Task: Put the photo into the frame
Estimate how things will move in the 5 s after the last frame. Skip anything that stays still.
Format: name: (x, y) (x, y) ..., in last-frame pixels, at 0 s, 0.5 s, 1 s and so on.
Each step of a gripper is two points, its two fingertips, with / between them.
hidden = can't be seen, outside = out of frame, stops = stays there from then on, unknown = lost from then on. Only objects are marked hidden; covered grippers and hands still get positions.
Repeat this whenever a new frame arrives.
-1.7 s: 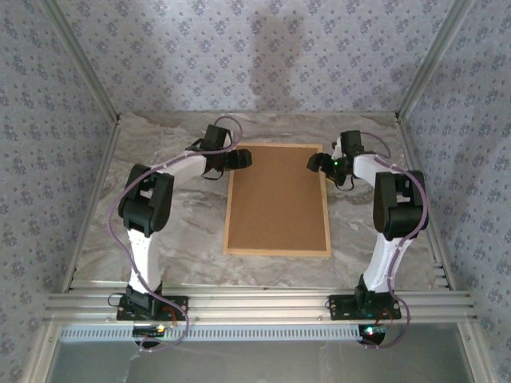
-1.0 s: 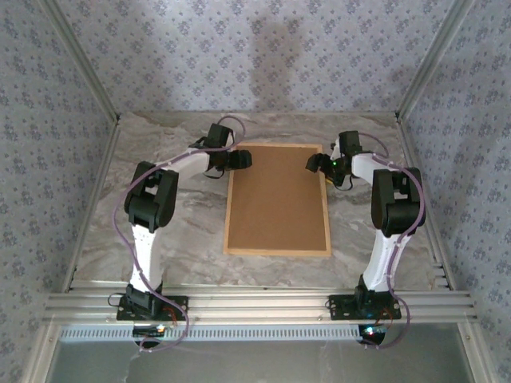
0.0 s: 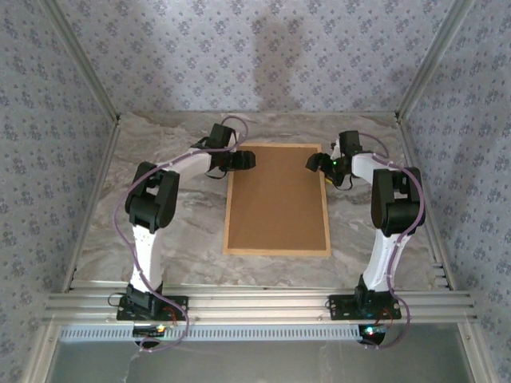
robot's left gripper: (237, 165)/(253, 163) (220, 169)/(238, 166) (223, 168)/(234, 166) (229, 164)/(235, 164) stops
robot's right gripper: (307, 168)/(323, 178) (311, 176)/(330, 183) (304, 204)/(326, 206) (302, 209)/(324, 210) (300, 214)/(322, 213) (281, 234)/(298, 220) (279, 251)/(290, 229) (281, 253)/(291, 232) (281, 252)/(290, 232) (281, 249)/(290, 230) (282, 247)/(290, 229)

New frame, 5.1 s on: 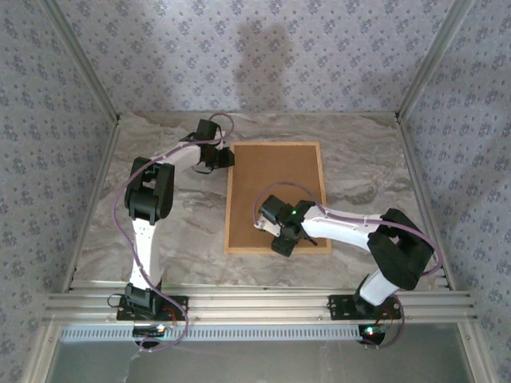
wooden picture frame: (276, 197) (275, 195) (275, 193) (275, 191) (275, 191) (274, 192) (263, 194) (254, 196) stops
robot's left gripper: (229, 164)/(233, 163) (229, 163)/(233, 162) (229, 164)/(234, 163) (223, 158)/(237, 155) (216, 162)/(231, 157) (224, 166)/(237, 161) (229, 159)/(242, 154) (226, 141)/(240, 138) (199, 173)/(215, 167) (193, 210)/(208, 203) (203, 223)/(214, 216)
robot's right gripper: (282, 246)/(290, 228) (281, 244)/(288, 227) (277, 241)/(284, 222) (273, 236)/(285, 215) (316, 197)/(340, 201) (308, 213)/(328, 219) (288, 230)/(305, 232) (264, 227)/(278, 223) (304, 149)/(324, 152) (300, 158)/(318, 161) (300, 162)/(317, 167)

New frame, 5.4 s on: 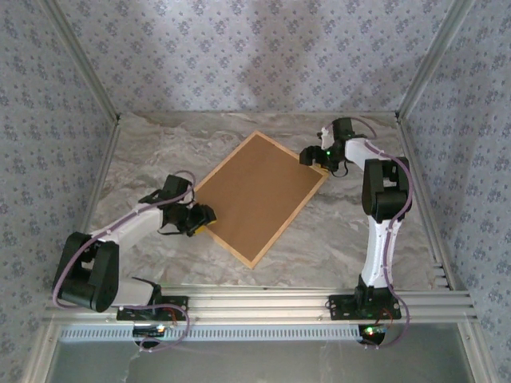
wooden picture frame: (253, 197) (253, 197) (253, 197) (252, 198) (251, 199) (251, 199) (251, 199) (251, 199) (258, 205) (266, 210) (266, 210)
robot's left gripper: (204, 228)/(214, 221) (206, 227)/(215, 220) (207, 230)/(216, 223) (209, 229)/(217, 222) (212, 227)/(220, 219) (191, 202)/(203, 194) (186, 178)/(201, 171) (201, 173)/(215, 168) (210, 192)/(219, 190) (214, 205)/(226, 204) (218, 193)/(225, 193)
robot's right gripper: (301, 162)/(317, 167) (301, 162)/(317, 167) (301, 162)/(317, 167) (301, 163)/(317, 167) (301, 165)/(316, 169) (312, 163)/(330, 167) (311, 179)/(331, 184) (296, 190)/(315, 197) (302, 181)/(318, 189) (304, 178)/(320, 183) (308, 180)/(324, 183)

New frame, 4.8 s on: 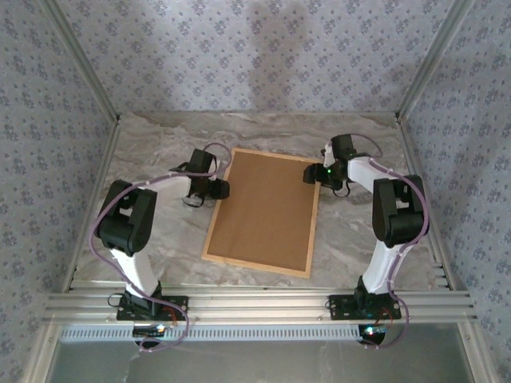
robot's left gripper: (216, 193)/(226, 192) (220, 192)/(225, 192) (220, 192)/(225, 192) (220, 192)/(225, 192) (220, 192)/(224, 192) (220, 192)/(224, 192) (220, 192)/(224, 192) (219, 194)/(223, 194) (219, 194)/(222, 194) (218, 196)/(221, 195) (219, 204)/(222, 203)
robot's right gripper: (306, 180)/(321, 184) (315, 184)/(327, 187) (318, 180)/(328, 182) (316, 181)/(326, 182) (315, 180)/(326, 181) (314, 180)/(327, 180) (314, 180)/(328, 179) (312, 179)/(328, 177) (308, 179)/(325, 176) (303, 179)/(320, 178) (316, 173)/(328, 174)

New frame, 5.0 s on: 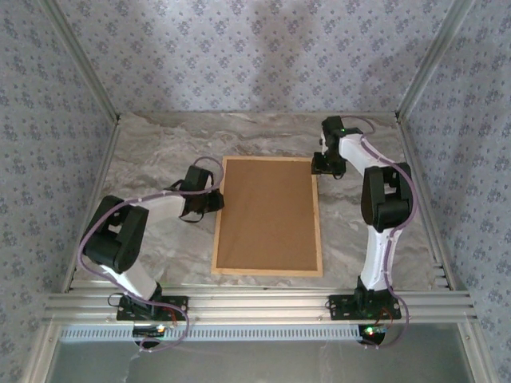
robot's right gripper: (316, 173)/(328, 174) (313, 178)/(323, 179) (312, 178)/(324, 179) (311, 179)/(327, 177) (310, 179)/(328, 176) (309, 179)/(328, 175) (311, 177)/(331, 172) (320, 188)/(339, 188) (317, 211)/(333, 212) stops

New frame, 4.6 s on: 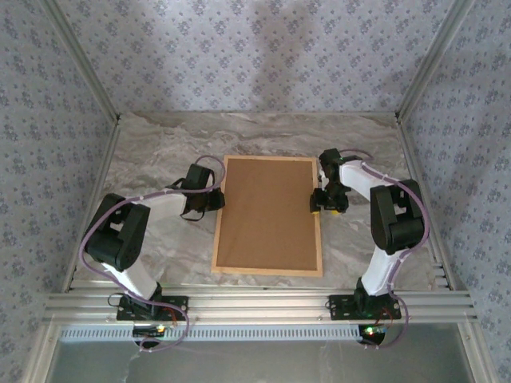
robot's right gripper: (315, 212)/(331, 213) (313, 212)/(329, 213) (311, 213)/(329, 212) (312, 212)/(330, 209) (315, 235)/(332, 235) (318, 250)/(332, 250) (316, 250)/(330, 250) (313, 251)/(327, 251) (310, 252)/(324, 252) (315, 211)/(329, 214) (310, 197)/(318, 198)

